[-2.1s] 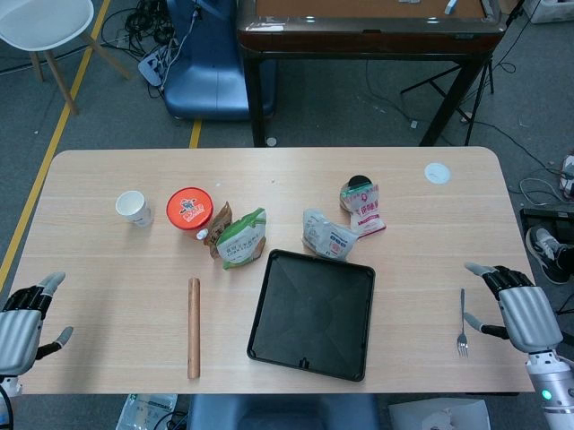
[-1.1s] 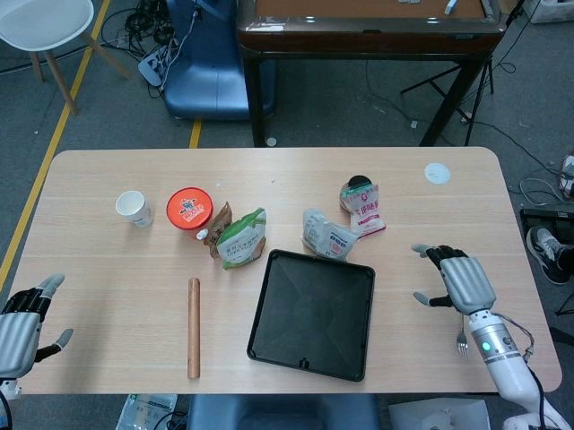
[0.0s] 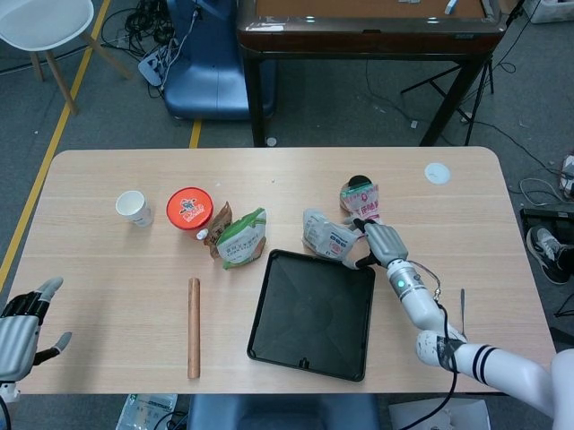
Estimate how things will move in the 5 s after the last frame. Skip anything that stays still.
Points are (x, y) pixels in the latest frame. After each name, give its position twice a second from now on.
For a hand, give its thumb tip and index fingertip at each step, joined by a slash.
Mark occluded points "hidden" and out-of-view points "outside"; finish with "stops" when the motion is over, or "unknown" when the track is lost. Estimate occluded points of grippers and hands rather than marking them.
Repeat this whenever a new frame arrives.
white plastic pouch: (327, 236) (325, 239) (323, 238) (326, 228) (335, 224) (350, 232) (362, 245) (368, 254) (371, 249) (376, 249) (381, 260)
right hand: (343, 262)/(343, 221) (331, 257)/(328, 219) (325, 254)/(320, 219) (326, 246)/(328, 214) (339, 240)/(337, 210) (354, 233)/(346, 221) (364, 229)/(351, 234) (368, 228)/(352, 242) (365, 225)/(353, 240) (367, 225)/(357, 241) (372, 236)/(362, 251)

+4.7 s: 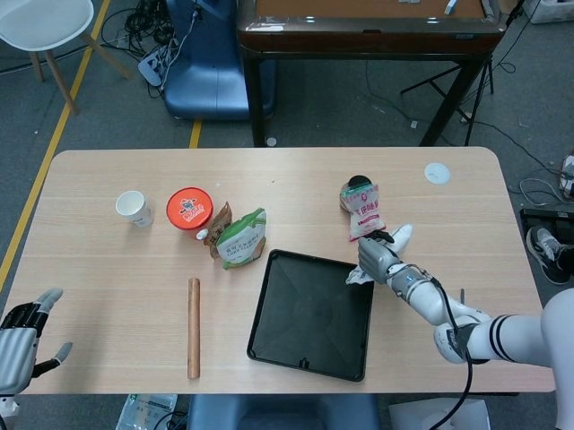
white plastic pouch: (379, 257) (382, 262) (383, 263) (381, 258) (376, 254) (371, 257) (370, 245) (369, 231) (356, 231) (340, 237) (340, 243)
left hand: (71, 343)/(62, 289) (73, 341)/(63, 287) (75, 341)/(65, 288) (75, 341)/(66, 288) (75, 340)/(66, 288) (76, 339)/(68, 285) (79, 338)/(72, 283) (83, 337)/(77, 283) (84, 339)/(79, 285) (85, 340)/(79, 286) (88, 341)/(83, 287)
right hand: (370, 234)/(360, 248) (372, 238)/(363, 253) (374, 240)/(366, 254) (373, 234)/(364, 248) (370, 230)/(360, 245) (371, 239)/(359, 248) (376, 246)/(368, 236) (374, 250)/(377, 221) (359, 252)/(367, 220) (345, 254)/(348, 224) (344, 256)/(340, 229)

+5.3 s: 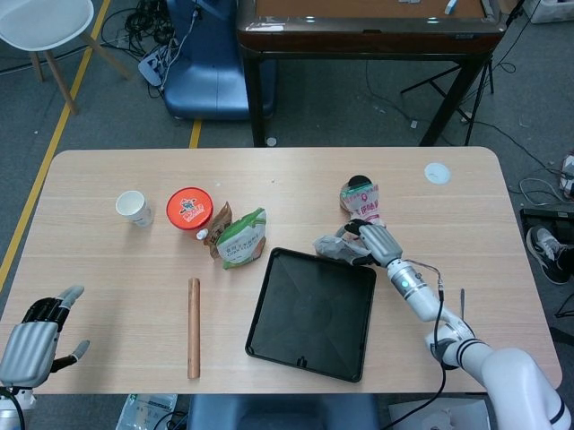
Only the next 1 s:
right hand: (343, 258)/(336, 234) (355, 260)/(343, 235) (397, 259)/(385, 235)

